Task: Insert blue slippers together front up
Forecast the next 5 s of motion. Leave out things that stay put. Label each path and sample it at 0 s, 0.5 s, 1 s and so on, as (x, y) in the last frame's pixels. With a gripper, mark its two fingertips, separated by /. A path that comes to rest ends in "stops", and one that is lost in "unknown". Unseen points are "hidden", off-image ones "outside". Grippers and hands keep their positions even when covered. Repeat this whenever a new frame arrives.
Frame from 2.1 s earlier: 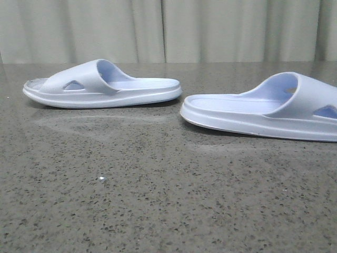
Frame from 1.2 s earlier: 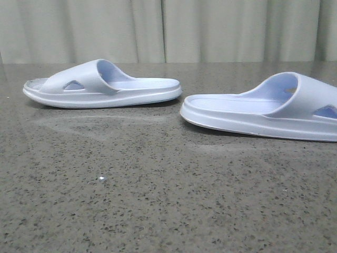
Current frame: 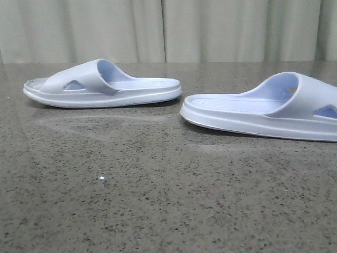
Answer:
light blue slipper: (102, 88) (102, 88) (102, 88) (102, 88) (102, 88) (102, 88) (102, 88) (102, 88) (104, 89) (75, 69) (78, 22)
light blue slipper: (280, 111) (280, 111) (280, 111) (280, 111) (277, 110) (275, 109) (275, 109) (275, 109) (274, 108) (265, 69) (240, 21)
left gripper: outside outside outside outside outside outside (38, 73)/(18, 91) (46, 77)/(29, 96) (46, 83)/(39, 93) (13, 40)/(6, 52) outside

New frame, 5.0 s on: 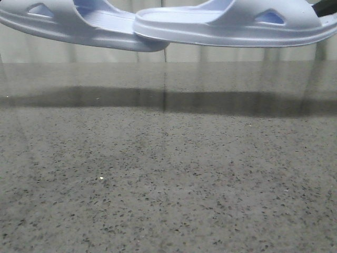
light blue slipper: (78, 22) (98, 14) (90, 45) (87, 38) (88, 31) (93, 36) (105, 59) (113, 81) (113, 90) stops
light blue slipper: (240, 21) (203, 8) (175, 41) (158, 42) (154, 36) (158, 38) (174, 52) (177, 62) (168, 61) stops
left gripper: outside outside outside outside outside outside outside (56, 55)/(45, 67) (60, 57)/(38, 84) outside outside
right gripper: (314, 10)/(325, 23) outside (225, 33)/(237, 43) (208, 44)/(218, 54) (203, 40)/(213, 52) (212, 30)/(219, 44) (241, 11)/(241, 24) (255, 0)/(257, 16) (251, 0)/(261, 21) outside outside

